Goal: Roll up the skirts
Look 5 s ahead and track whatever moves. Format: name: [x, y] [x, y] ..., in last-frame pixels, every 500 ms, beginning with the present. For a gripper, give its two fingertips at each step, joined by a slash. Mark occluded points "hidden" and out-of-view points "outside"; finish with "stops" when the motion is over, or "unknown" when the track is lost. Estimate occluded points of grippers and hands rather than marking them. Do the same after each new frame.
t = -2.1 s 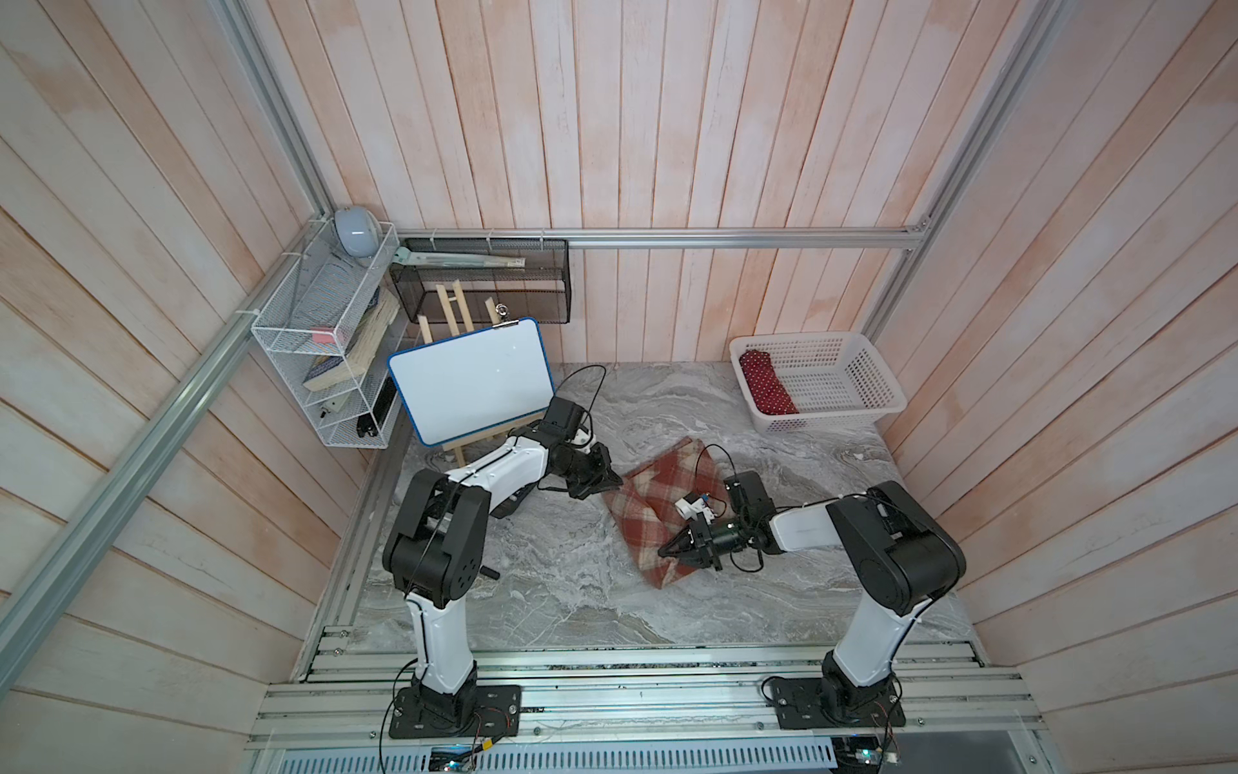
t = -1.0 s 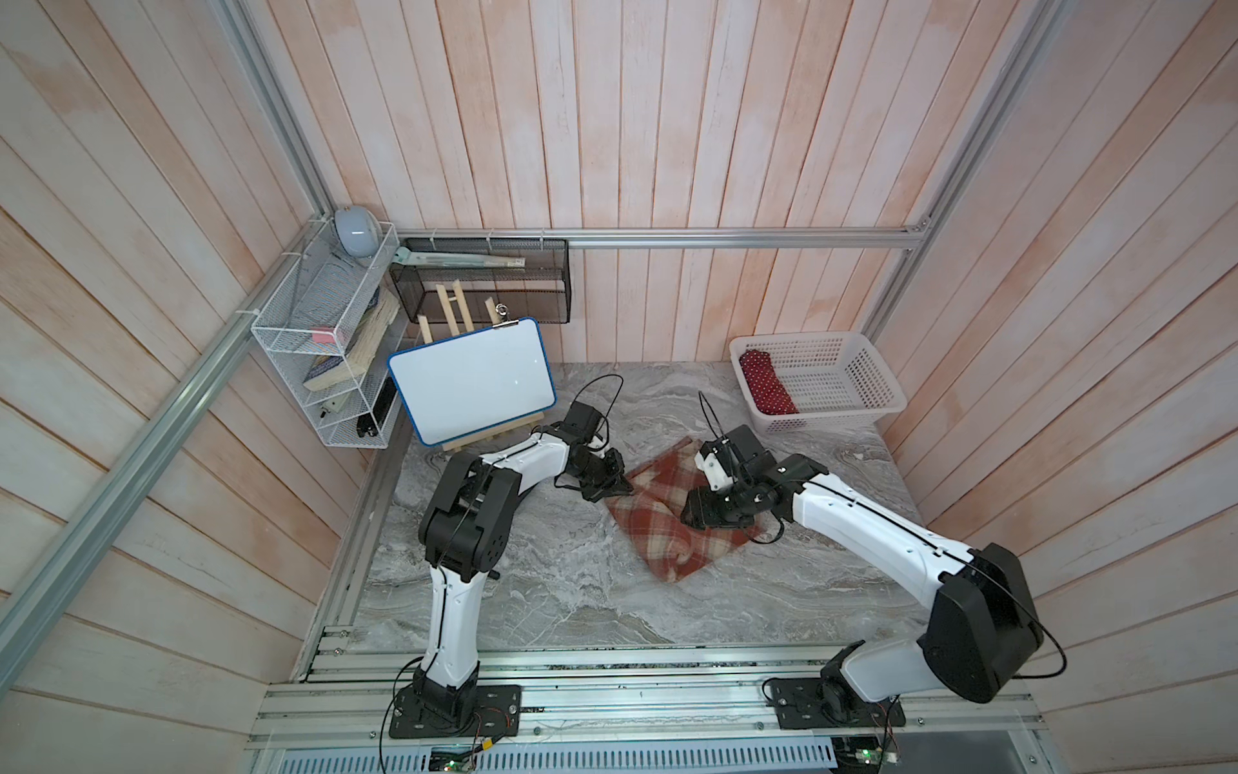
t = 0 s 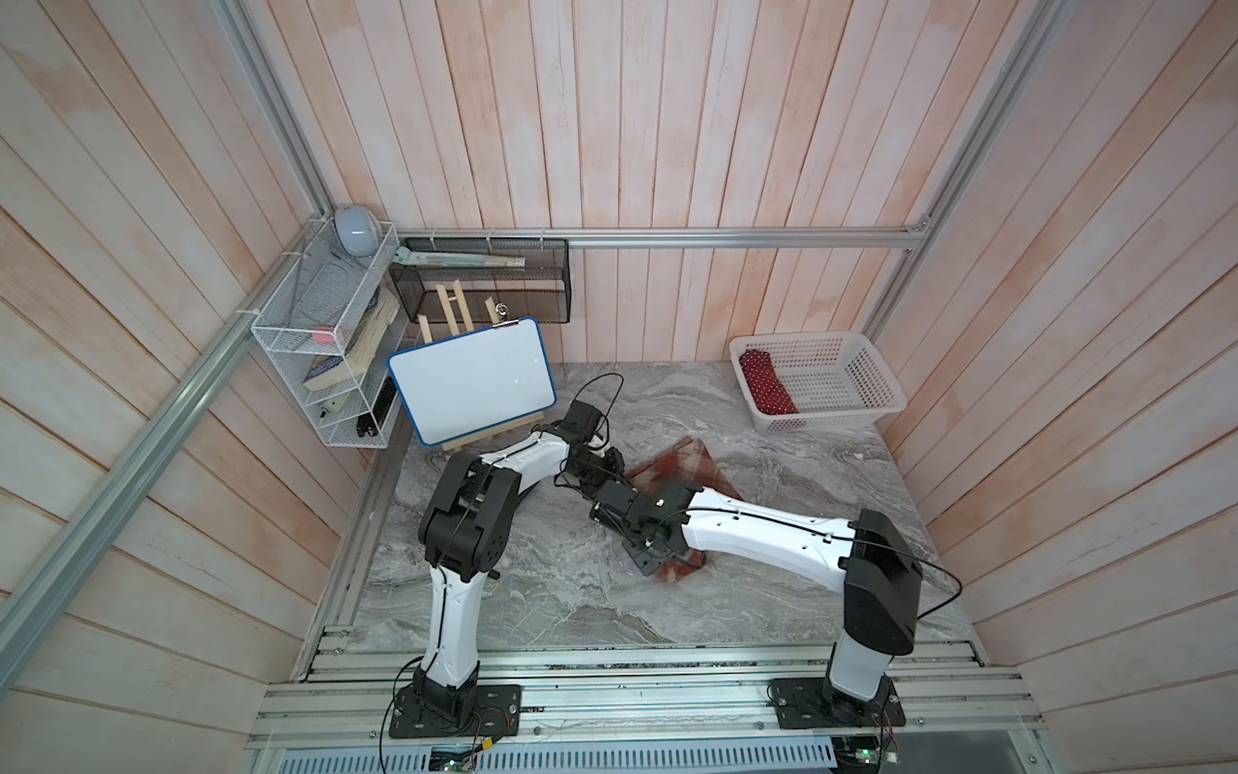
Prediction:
red plaid skirt: [683, 507] [683, 507] [683, 507] [683, 507] [683, 507] [686, 504] [689, 500] [690, 506] [691, 516] [691, 526] [693, 536]
robot's left gripper: [632, 491]/[633, 490] [633, 491]/[633, 490] [632, 490]/[632, 490] [630, 489]/[631, 488] [631, 489]/[631, 488] [632, 490]/[632, 489] [623, 489]/[635, 478] [608, 465]/[635, 441] [603, 454]/[632, 427] [601, 457]/[632, 432] [610, 476]/[644, 456]
robot's right gripper: [646, 555]/[670, 537] [654, 570]/[672, 550] [646, 570]/[667, 546] [646, 570]/[668, 545] [653, 585]/[675, 558] [677, 572]/[689, 554] [687, 561]/[691, 556] [673, 558]/[678, 555] [654, 552]/[659, 551] [658, 564]/[662, 566] [674, 569]/[677, 573]

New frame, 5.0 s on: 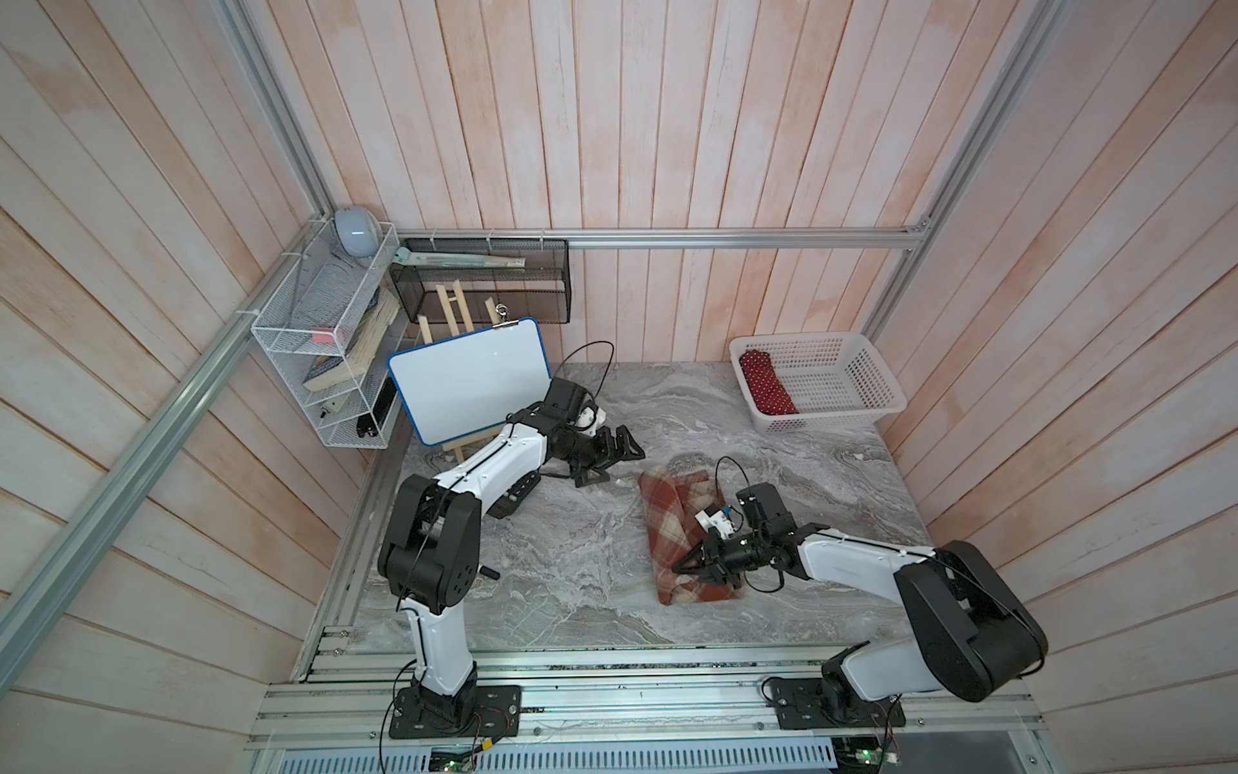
robot's left gripper: [610, 476]/[644, 456] [626, 494]/[662, 483] [635, 524]/[671, 515] [647, 509]/[679, 498] [655, 514]/[683, 504] [661, 516]/[687, 506] [672, 515]/[678, 512] [656, 511]/[662, 508] [652, 510]/[659, 506] [655, 502]/[661, 497] [662, 494]/[667, 489]
robot's right gripper: [674, 569]/[677, 573] [687, 580]/[689, 585] [691, 580]/[692, 585] [692, 582]/[694, 587] [695, 579]/[696, 584] [696, 578]/[697, 584] [697, 571]/[698, 576] [709, 553]/[722, 569] [717, 506]/[741, 509] [669, 540]/[699, 525] [663, 567]/[700, 542]

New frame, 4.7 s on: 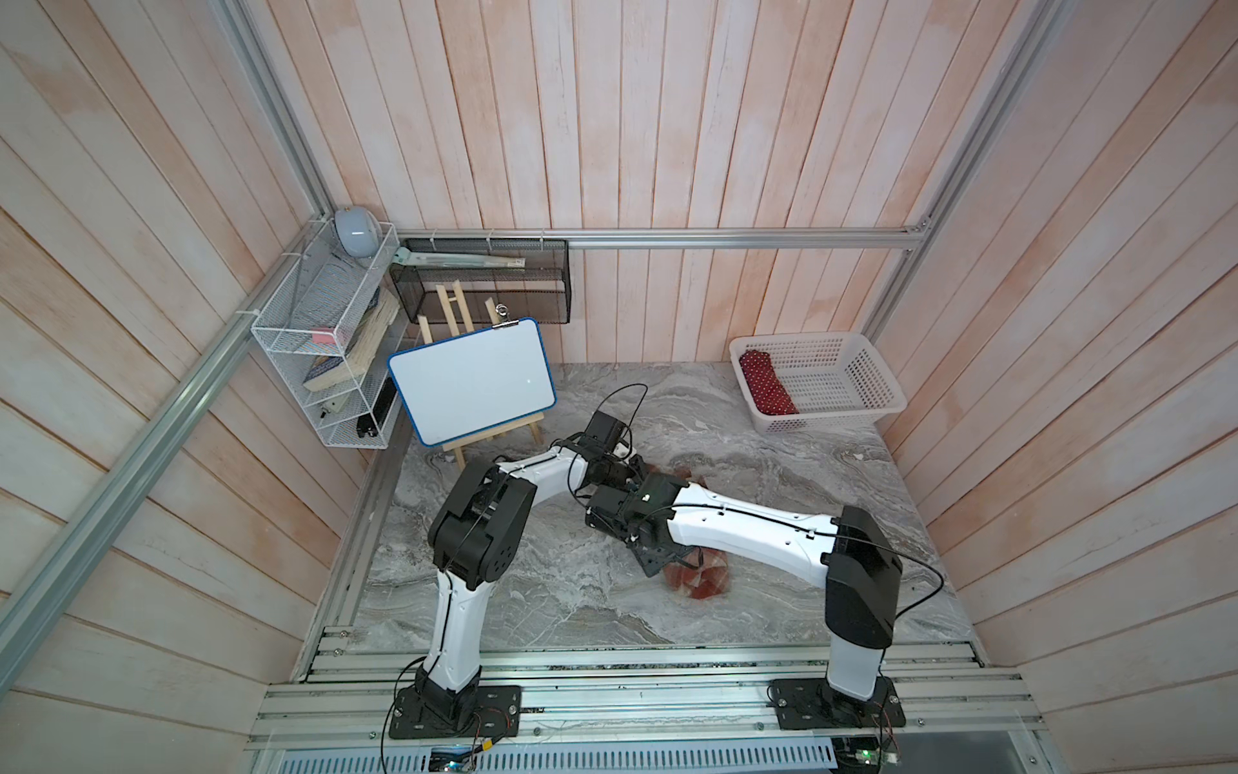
robot's left gripper: [658, 498]/[664, 493] [663, 493]/[668, 488] [658, 500]/[663, 495] [659, 502]/[664, 497] [654, 501]/[662, 490] [639, 481]/[664, 453] [637, 469]/[663, 445] [635, 478]/[662, 456] [653, 518]/[680, 499] [675, 524]/[696, 506] [688, 525]/[703, 512]
robot's right gripper: [659, 554]/[692, 534] [672, 579]/[705, 552] [683, 575]/[709, 549] [702, 566]/[719, 548] [708, 558]/[716, 551] [692, 565]/[702, 559] [686, 562]/[696, 562] [682, 570]/[689, 575] stops

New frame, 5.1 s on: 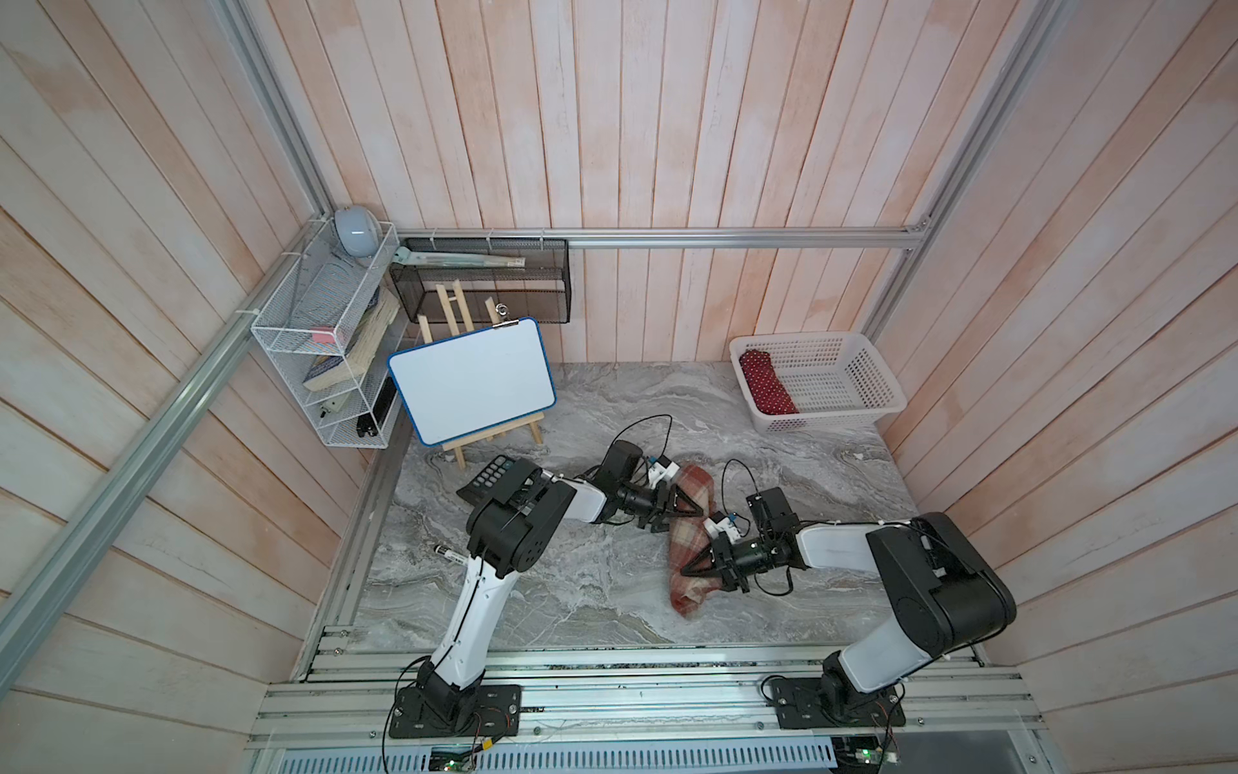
red plaid skirt: [693, 540] [693, 544] [685, 550] [685, 544] [685, 539] [685, 534] [683, 526] [682, 518] [679, 512] [681, 488] [696, 455]
robot's left gripper: [690, 526]/[703, 515] [695, 526]/[699, 522] [683, 530]/[687, 525] [679, 527]/[683, 522] [685, 520]/[687, 512] [689, 515]/[693, 509] [684, 516]/[689, 510] [689, 504]/[692, 496] [686, 496]/[690, 488] [680, 478]/[699, 455] [632, 430]/[658, 408]
robot's right gripper: [683, 575]/[688, 582] [683, 574]/[690, 585] [694, 562]/[717, 594] [693, 566]/[713, 604] [689, 550]/[711, 584] [691, 539]/[715, 566] [673, 540]/[696, 562] [661, 530]/[683, 553] [661, 528]/[667, 536] [671, 501]/[679, 505] [681, 485]/[691, 487]

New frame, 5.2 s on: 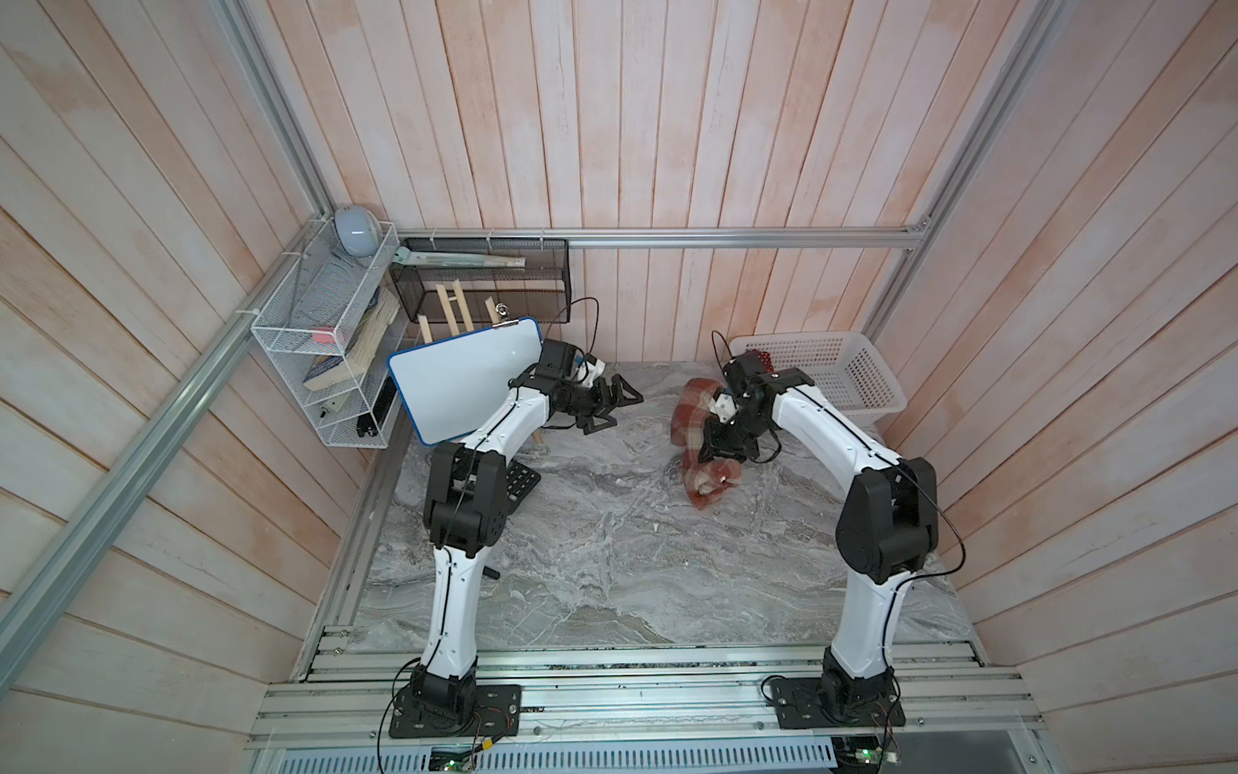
red plaid skirt: [704, 443] [758, 384] [785, 372] [808, 361] [818, 358] [824, 362] stops
robot's left gripper: [617, 421]/[643, 399] [621, 395]/[645, 375] [609, 420]/[634, 398] [607, 434]/[631, 411] [616, 446]/[642, 423] [620, 447]/[648, 425] [608, 445]/[641, 427] [575, 419]/[611, 404] [545, 421]/[585, 408] [478, 441]/[525, 439] [457, 467]/[507, 465]
robot's right gripper: [699, 461]/[710, 463] [741, 392]/[752, 395] [802, 387]/[813, 390] [816, 370]/[827, 370] [809, 389]/[819, 388] [795, 387]/[837, 391] [794, 354]/[843, 362] [781, 368]/[830, 378] [782, 388]/[827, 401] [799, 433]/[845, 447] [813, 451]/[862, 464]

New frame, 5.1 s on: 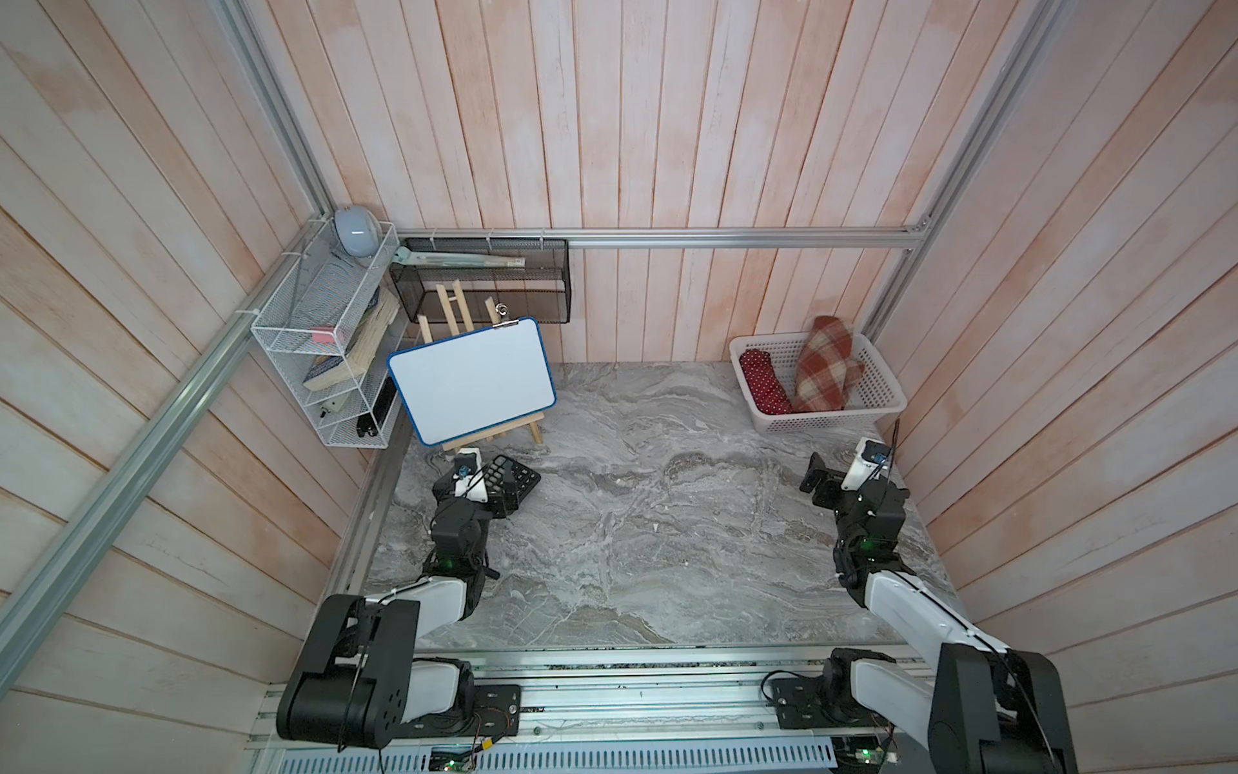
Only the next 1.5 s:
robot's right gripper: [815, 455]/[864, 467] [794, 464]/[840, 470] [789, 475]/[835, 477] [782, 471]/[827, 469]

